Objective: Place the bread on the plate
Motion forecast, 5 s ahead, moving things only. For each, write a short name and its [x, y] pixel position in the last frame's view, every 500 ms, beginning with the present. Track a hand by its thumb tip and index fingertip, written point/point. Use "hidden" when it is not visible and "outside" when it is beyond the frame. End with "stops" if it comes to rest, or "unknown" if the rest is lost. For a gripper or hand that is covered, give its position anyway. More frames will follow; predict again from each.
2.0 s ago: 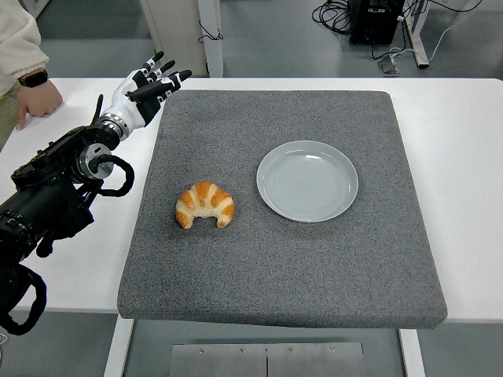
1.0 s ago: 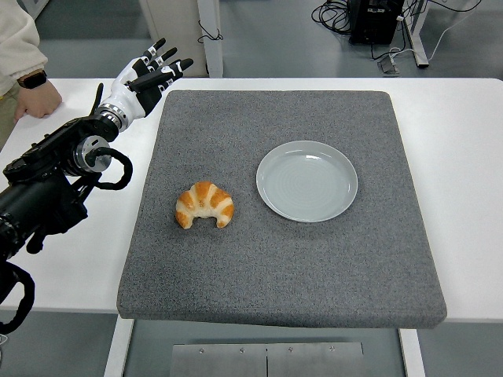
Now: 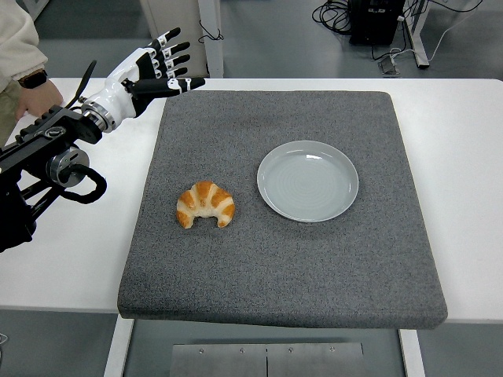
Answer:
croissant bread: [205, 203] [205, 203] [205, 203] [205, 203] [205, 203] [205, 203] [205, 203] [204, 200] [201, 177] [181, 125] [187, 70]
black and white robot hand: [204, 81]/[179, 30] [220, 135]/[216, 57] [206, 184]/[219, 110] [202, 215]/[224, 144] [204, 223]/[227, 154] [214, 222]/[231, 155] [214, 223]/[230, 156] [211, 216]/[226, 180] [206, 191]/[221, 163] [187, 140]/[202, 110] [193, 88]/[211, 56]
human hand with wristwatch: [17, 111]/[17, 120] [17, 117]/[30, 116] [18, 115]/[30, 117] [15, 121]/[31, 117] [13, 125]/[31, 117] [64, 81]/[72, 83] outside outside outside outside outside

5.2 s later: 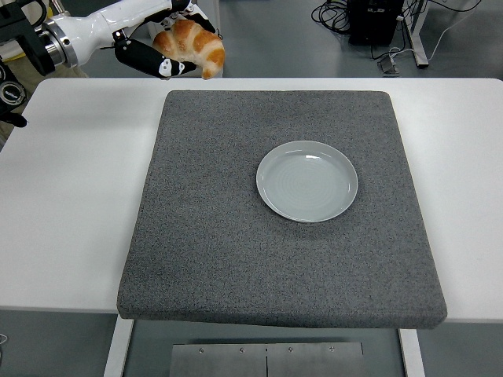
croissant bread: [189, 47] [231, 42] [303, 67] [347, 102] [332, 149] [313, 169] [302, 178] [300, 178] [301, 177] [299, 176] [296, 177]
black and white robot hand: [196, 66]/[215, 32] [235, 62]/[259, 27] [304, 84]/[331, 55] [346, 118]/[374, 92] [331, 163]/[356, 141] [312, 182]/[334, 161] [302, 190]/[323, 170] [301, 191]/[321, 169] [302, 190]/[324, 163] [303, 185]/[330, 136] [312, 141]/[335, 68]
human hand with wristwatch: outside [54, 60]/[62, 63] [26, 57]/[35, 63] [5, 77]/[14, 94] [24, 106]/[45, 124] stops

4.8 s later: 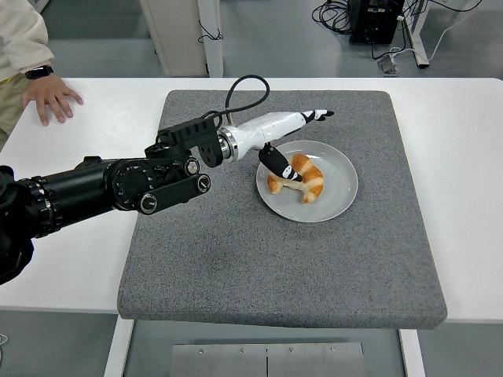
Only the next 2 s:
black and white robot hand: [302, 179]/[333, 113] [316, 126]/[336, 50] outside [176, 6]/[153, 0] [179, 27]/[152, 6]
human hand with wristwatch: [23, 107]/[45, 125] [22, 107]/[44, 125] outside [51, 38]/[57, 44] [42, 68]/[50, 72]

